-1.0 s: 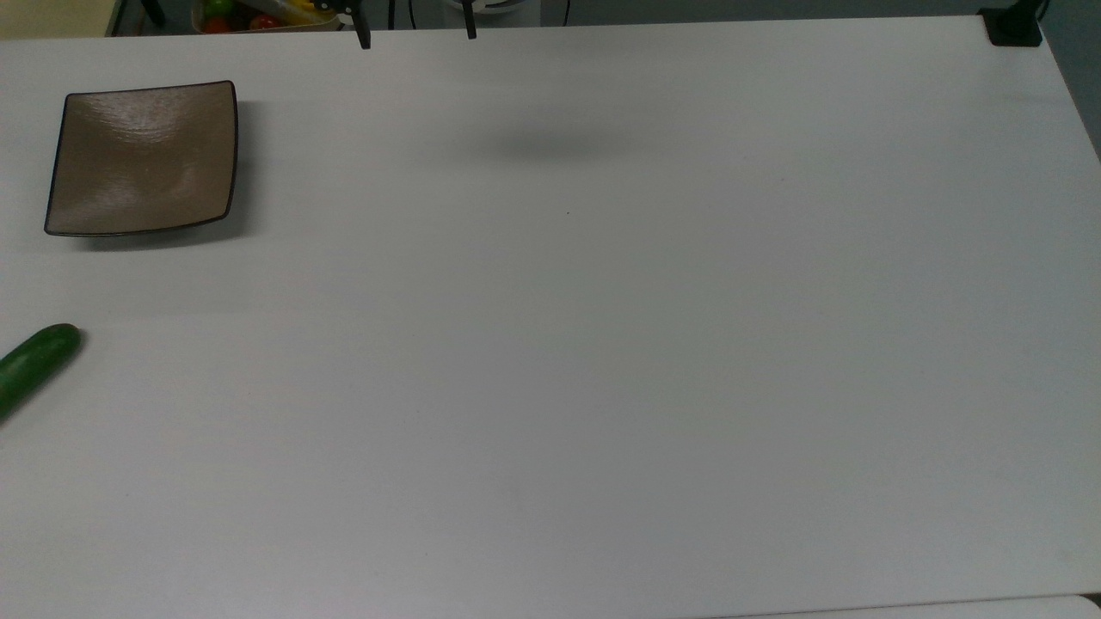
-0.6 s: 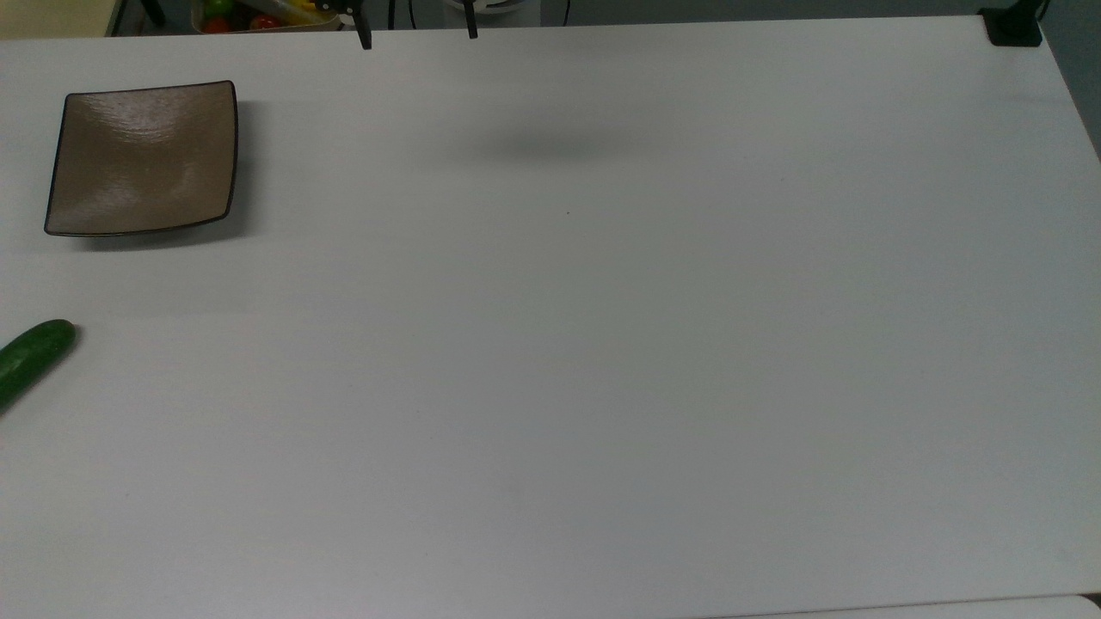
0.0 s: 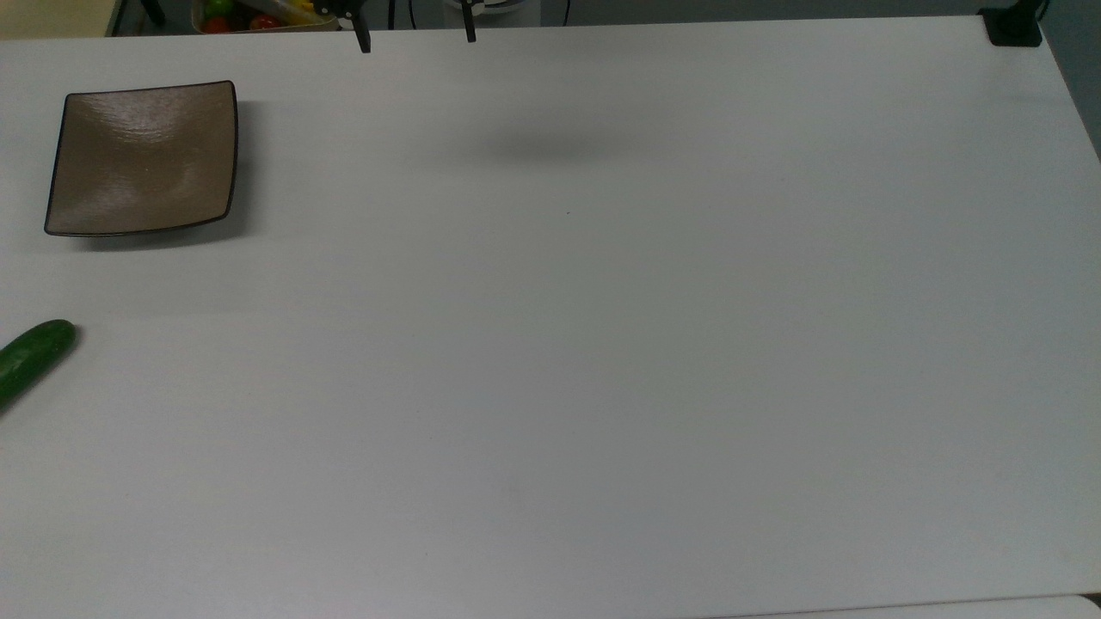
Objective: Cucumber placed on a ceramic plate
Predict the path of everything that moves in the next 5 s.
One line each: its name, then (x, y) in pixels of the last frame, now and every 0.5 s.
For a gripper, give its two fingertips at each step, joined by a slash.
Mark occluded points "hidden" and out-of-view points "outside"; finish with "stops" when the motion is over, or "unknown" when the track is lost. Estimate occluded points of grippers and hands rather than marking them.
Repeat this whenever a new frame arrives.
gripper: (373, 52)/(469, 43) (356, 50)/(450, 54) (236, 93)/(327, 113) (69, 133)/(152, 170) outside outside outside outside/(35, 391) outside/(30, 392) outside/(15, 390) outside

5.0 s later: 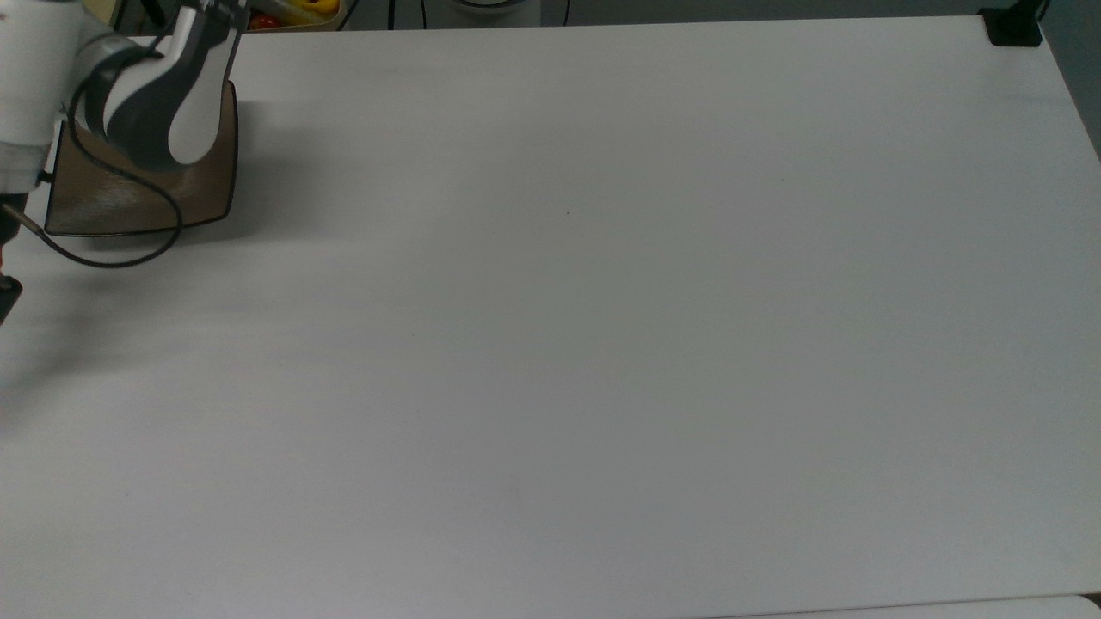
green cucumber: hidden hidden (117, 191) (150, 125) (158, 112) (159, 143) stops
gripper: outside outside/(18, 286) (110, 168)/(148, 183) (131, 102)/(172, 104) (139, 96)/(177, 92) (141, 128)/(177, 126) (130, 129)/(166, 128) (135, 129)/(183, 127) (110, 117)/(186, 114) (98, 48)/(185, 36) outside

